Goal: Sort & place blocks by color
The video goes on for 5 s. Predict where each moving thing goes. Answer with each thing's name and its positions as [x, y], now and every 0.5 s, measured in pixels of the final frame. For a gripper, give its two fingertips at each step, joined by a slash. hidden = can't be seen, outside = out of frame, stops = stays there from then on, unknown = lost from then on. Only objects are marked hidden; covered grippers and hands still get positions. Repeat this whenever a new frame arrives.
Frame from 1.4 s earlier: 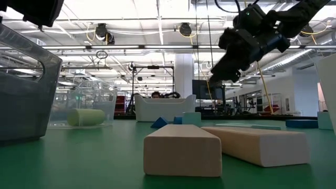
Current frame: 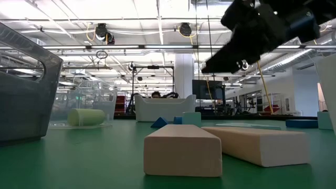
teal cube: [192, 120] [191, 120] [191, 120] [192, 102] [193, 59] [191, 41] [187, 43] [187, 43] [185, 44] [177, 58] [165, 83]
robot's left gripper: outside outside outside outside [174, 22]/outside [176, 51]/[184, 28] [183, 56]/[189, 33] [185, 47]/[187, 38] [185, 48]/[187, 38] [175, 58]/[177, 51] [162, 85]/[167, 79]
robot's right gripper: [207, 68]/[204, 75] [193, 103]/[194, 105] [189, 124]/[189, 123] [185, 100]/[186, 102] [192, 46]/[193, 49] [186, 39]/[187, 42] [185, 43]/[185, 45] [184, 43]/[185, 45] [184, 41]/[186, 45] [198, 57]/[201, 61] [245, 88]/[251, 92]

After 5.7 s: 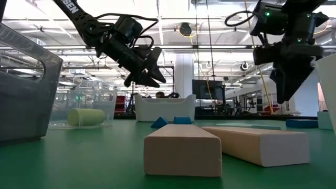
flat blue block: [302, 124] [302, 124] [303, 124] [295, 123] [283, 123] [280, 123] [280, 123] [280, 123] [248, 88] [225, 38] [227, 3]
teal block: [327, 121] [327, 121] [332, 121] stops
robot's left gripper: [160, 86]/[165, 81] [164, 80]/[169, 75] [165, 78]/[171, 73] [168, 77]/[173, 71] [168, 76]/[174, 71] stops
robot's right gripper: [287, 97]/[282, 100] [306, 93]/[294, 99] [318, 116]/[301, 116] [308, 116]/[292, 115] [293, 118]/[279, 116] [284, 117]/[273, 114] [282, 125]/[274, 121] [280, 127]/[276, 125] [242, 93]/[242, 93] [207, 27]/[208, 33] outside

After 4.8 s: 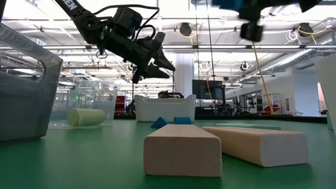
blue triangular block: [160, 123] [160, 123] [160, 123] [160, 123] [160, 123] [160, 123] [162, 117] [171, 79] [177, 23] [176, 17] [176, 12]
robot's left gripper: [169, 76]/[175, 69] [174, 73]/[178, 64] [179, 69]/[181, 58] [165, 86]/[163, 84] [168, 95]/[165, 96] [164, 121]/[164, 125] [163, 127]/[162, 129] [174, 79]/[176, 74] [177, 24]/[178, 18] [173, 20]/[176, 18] [176, 14]/[179, 12]
robot's right gripper: outside outside outside outside outside outside outside outside [230, 23]/[234, 50] outside/[195, 22] outside/[174, 23]

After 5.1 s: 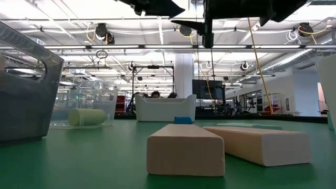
robot's left gripper: [177, 13]/[180, 11] [177, 14]/[180, 12] [176, 17]/[182, 10] [171, 30]/[179, 19] [167, 51]/[176, 35] [164, 83]/[175, 66] [163, 67]/[150, 52] [171, 70]/[144, 67] [165, 77]/[144, 69] [181, 58]/[197, 39] [176, 88]/[206, 74]
robot's right gripper: outside/[172, 21] [169, 10]/[169, 18] [172, 8]/[172, 15] outside/[246, 4] outside outside outside outside/[289, 17] outside/[235, 22] [220, 10]/[220, 31] [223, 20]/[221, 37]

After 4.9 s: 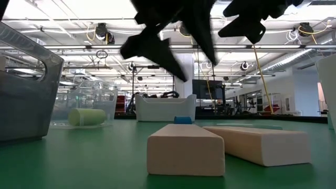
plain wooden block: [185, 150] [185, 151] [187, 152] [173, 150] [148, 143] [176, 136] [180, 138] [180, 138] [180, 138] [179, 137] [176, 134]
robot's left gripper: [186, 79]/[213, 64] [156, 123]/[195, 110] [160, 137]/[205, 120] [139, 156]/[176, 150] [156, 150]/[174, 146] [184, 124]/[184, 124] [192, 117]/[216, 106] [186, 120]/[221, 104] [176, 122]/[211, 109] [182, 145]/[216, 138] [180, 146]/[195, 146]
robot's right gripper: [222, 17]/[219, 35] [227, 21]/[223, 38] [230, 24]/[225, 41] [230, 24]/[225, 41] [230, 24]/[226, 41] [231, 25]/[226, 42] [229, 23]/[225, 41] stops

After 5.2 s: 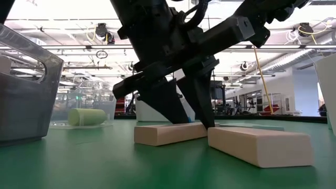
plain wooden block: [174, 133] [165, 128] [149, 19] hidden hidden hidden hidden hidden hidden hidden hidden
robot's left gripper: [181, 145]/[197, 145] [180, 121]/[194, 120] [162, 24]/[171, 19] outside outside outside [36, 8]/outside outside outside outside outside
robot's right gripper: [229, 23]/[225, 41] [229, 23]/[225, 41] [229, 23]/[225, 41] [229, 23]/[225, 41] [229, 23]/[225, 41] [229, 23]/[225, 41] [229, 23]/[225, 41] [228, 21]/[224, 40] outside/[208, 10] outside [207, 35]/[214, 49]

